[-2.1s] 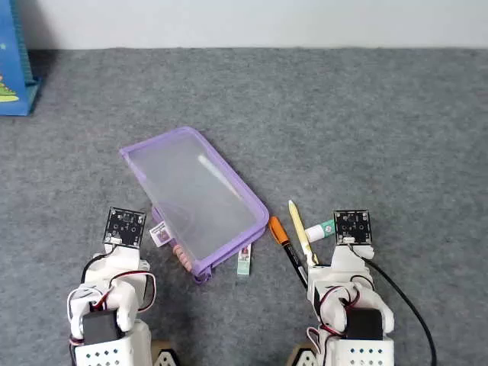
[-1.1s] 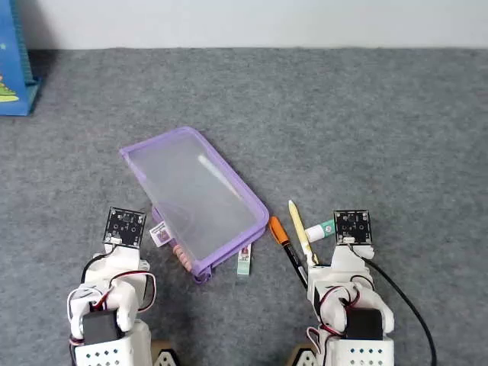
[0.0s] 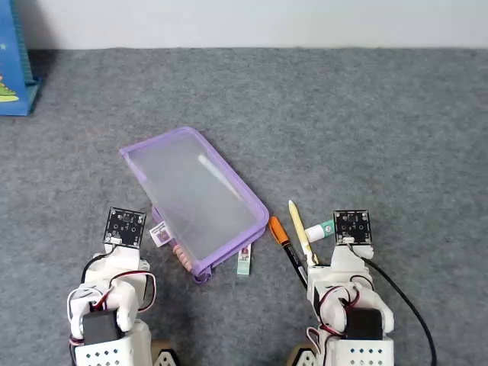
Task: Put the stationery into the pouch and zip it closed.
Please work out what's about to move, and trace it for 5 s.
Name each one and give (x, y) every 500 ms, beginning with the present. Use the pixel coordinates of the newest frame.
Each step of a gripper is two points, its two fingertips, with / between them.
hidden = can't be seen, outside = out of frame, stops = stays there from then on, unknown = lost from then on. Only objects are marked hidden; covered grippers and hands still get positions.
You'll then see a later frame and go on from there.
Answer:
purple mesh zipper pouch: (195, 198) (195, 198) (195, 198) (195, 198) (195, 198) (195, 198) (186, 193) (178, 184) stops
right gripper: (334, 261)/(342, 261) (323, 257)/(331, 255) (297, 256)/(305, 252) (272, 250)/(280, 245) (251, 225)/(261, 219) (246, 225)/(257, 217) (234, 223)/(246, 214) (245, 192)/(257, 185) (237, 207)/(250, 198) (209, 235)/(227, 221) (200, 237)/(219, 222)

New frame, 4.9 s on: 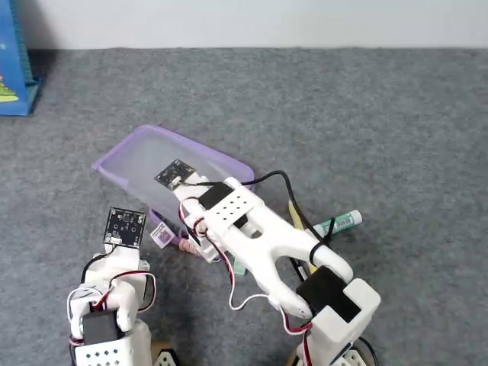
purple mesh zipper pouch: (178, 184) (178, 182) (178, 178) (178, 169) (180, 171) (181, 172) (181, 172) (185, 169) (185, 169) (186, 172) (185, 175)
left gripper: (128, 257)/(136, 258) (128, 257)/(136, 258) (128, 257)/(136, 258) (128, 257)/(136, 258) (128, 257)/(136, 258) (128, 257)/(136, 258) (123, 247)/(133, 248) (107, 218)/(156, 216) (133, 205)/(194, 209) (152, 200)/(211, 210) (156, 198)/(194, 206)
right gripper: (200, 236)/(221, 221) (202, 237)/(213, 226) (200, 233)/(209, 226) (210, 221)/(218, 214) (212, 219)/(219, 213) (213, 218)/(220, 211) (212, 215)/(219, 208) (209, 198)/(216, 191) (207, 195)/(214, 189) (204, 199)/(212, 192) (207, 206)/(219, 193)

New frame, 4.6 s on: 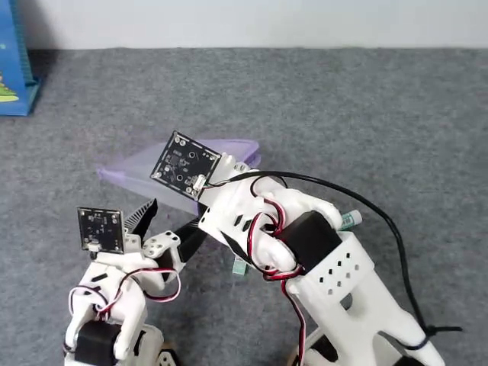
purple mesh zipper pouch: (186, 173) (185, 176) (184, 178) (183, 176) (181, 173) (176, 167) (171, 161) (170, 159) (167, 157) (165, 156) (164, 152)
left gripper: (156, 199)/(213, 210) (156, 198)/(189, 205) (157, 197)/(166, 199) (134, 198)/(139, 199) (106, 200)/(111, 200) (89, 201)/(94, 201) (89, 201)/(94, 201) (89, 201)/(94, 201) (89, 201)/(94, 201) (90, 202)/(94, 201) (90, 202)/(105, 198)
right gripper: (204, 201)/(211, 193) (207, 207)/(221, 193) (211, 214)/(231, 194) (213, 217)/(234, 196) (215, 219)/(235, 199) (213, 214)/(235, 197) (205, 209)/(231, 200) (201, 215)/(222, 213) (200, 218)/(211, 216) (199, 224)/(208, 221) (208, 210)/(216, 207)

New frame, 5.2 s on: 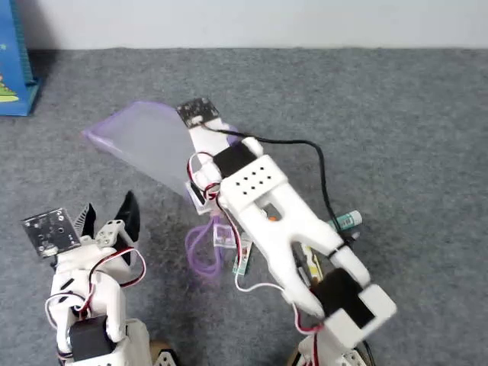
purple mesh zipper pouch: (163, 146) (169, 153) (173, 162) (173, 171) (176, 172) (185, 175) (200, 178) (219, 184) (207, 183) (152, 190) (146, 197)
left gripper: (90, 204)/(130, 191) (100, 203)/(151, 193) (115, 202)/(175, 197) (126, 201)/(183, 198) (122, 200)/(160, 197) (122, 202)/(136, 201) (127, 205)/(144, 207) (137, 210)/(174, 214) (142, 216)/(161, 218) (100, 216)/(112, 218) (95, 213)/(106, 217)
right gripper: (205, 197)/(213, 194) (194, 187)/(201, 182) (188, 187)/(195, 181) (192, 199)/(200, 191) (200, 205)/(210, 195) (213, 206)/(223, 196) (232, 207)/(242, 197) (254, 209)/(265, 198) (264, 217)/(278, 205) (280, 218)/(310, 204) (284, 219)/(317, 207)

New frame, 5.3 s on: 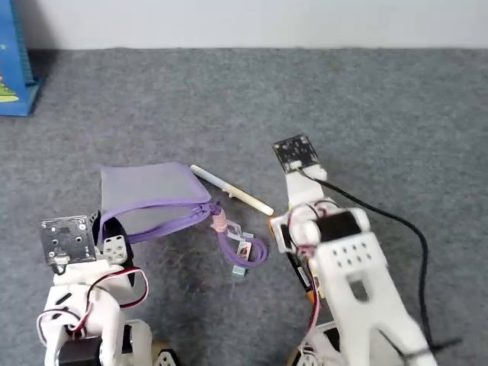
purple mesh zipper pouch: (152, 200) (152, 200) (152, 200) (149, 198) (148, 201) (152, 202) (157, 201) (162, 201) stops
yellow pen: (307, 249) (307, 249) (303, 251) (315, 249) (302, 252) (260, 230) (213, 200) (165, 171) (158, 180) (151, 190) (143, 200)
left gripper: (99, 211)/(109, 216) (100, 211)/(110, 216) (100, 211)/(110, 217) (96, 207)/(106, 212) (91, 199)/(101, 203) (96, 198)/(105, 200) (102, 198)/(111, 200) (109, 199)/(117, 200) stops
right gripper: (284, 219)/(316, 210) (287, 216)/(313, 209) (289, 216)/(301, 212) (303, 214)/(311, 212) (284, 207)/(297, 203) (244, 188)/(259, 182) (201, 165)/(217, 158) (158, 143)/(175, 135) (216, 169)/(238, 166) (274, 194)/(302, 197) (332, 220)/(365, 229)

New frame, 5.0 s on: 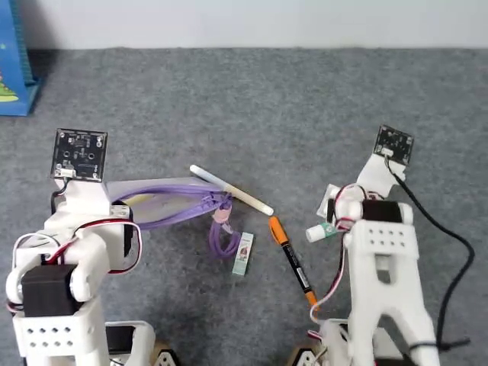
green and white glue stick: (333, 226) (336, 230) (332, 221) (300, 201) (234, 183) (190, 182) (174, 190) (167, 196) (162, 201) stops
right gripper: (332, 220)/(365, 229) (332, 222)/(354, 231) (327, 212)/(344, 219) (293, 192)/(313, 192) (223, 176)/(249, 166) (178, 180)/(204, 166) (174, 183)/(199, 167) (187, 179)/(213, 163) (205, 184)/(232, 168) (245, 224)/(275, 209) (272, 248)/(304, 235)

